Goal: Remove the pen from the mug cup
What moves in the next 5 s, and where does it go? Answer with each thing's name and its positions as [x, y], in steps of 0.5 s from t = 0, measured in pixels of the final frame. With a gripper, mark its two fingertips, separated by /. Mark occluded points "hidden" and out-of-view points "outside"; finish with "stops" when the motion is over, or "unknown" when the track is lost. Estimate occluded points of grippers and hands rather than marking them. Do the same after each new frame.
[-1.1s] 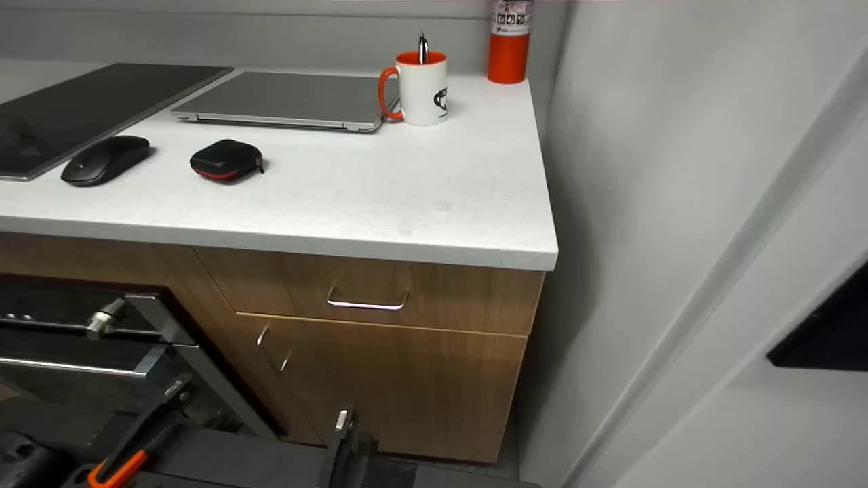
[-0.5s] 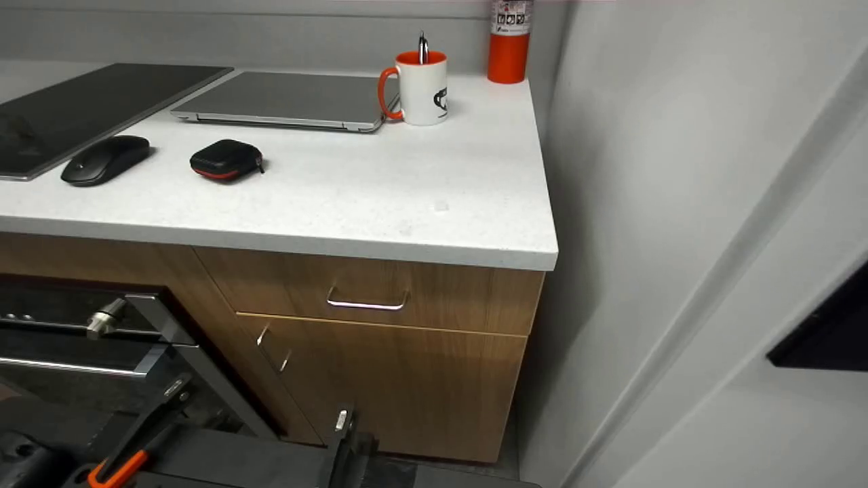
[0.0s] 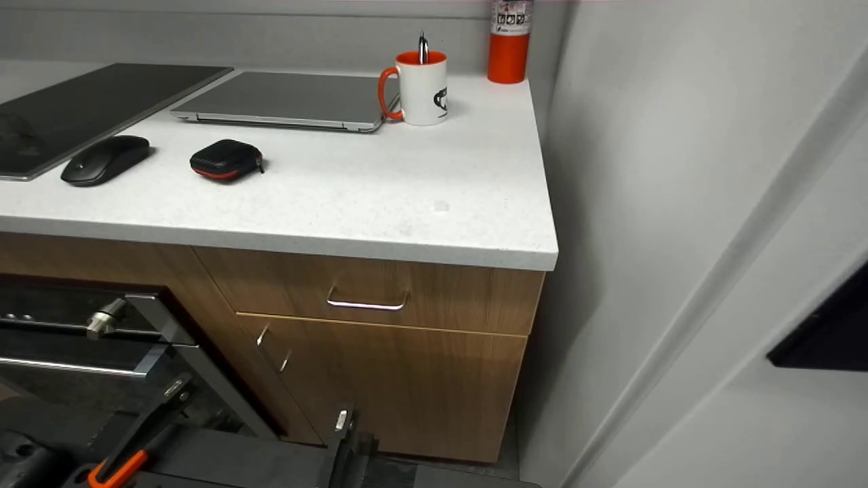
gripper: outside outside outside outside [429, 17]/[377, 4] [440, 25]/[391, 13] [439, 28]/[390, 16] [445, 33]/[398, 21] [435, 39]/[398, 29] [426, 40]/[417, 38] [427, 20]/[424, 20]

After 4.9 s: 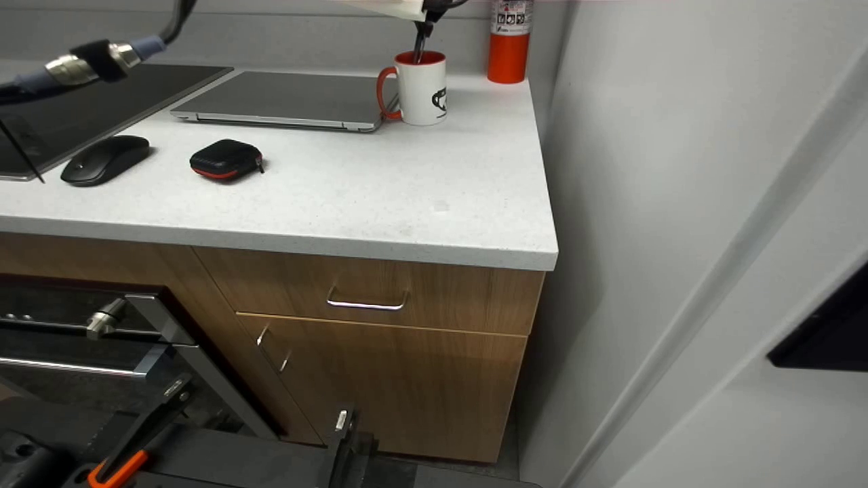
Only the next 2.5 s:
black pen: [416, 64] [424, 31] [434, 16] [456, 115] [461, 158] [495, 167]
gripper: [426, 30]/[423, 29] outside outside [463, 71]/[458, 72] [474, 120]/[466, 121] [499, 110]/[460, 114]

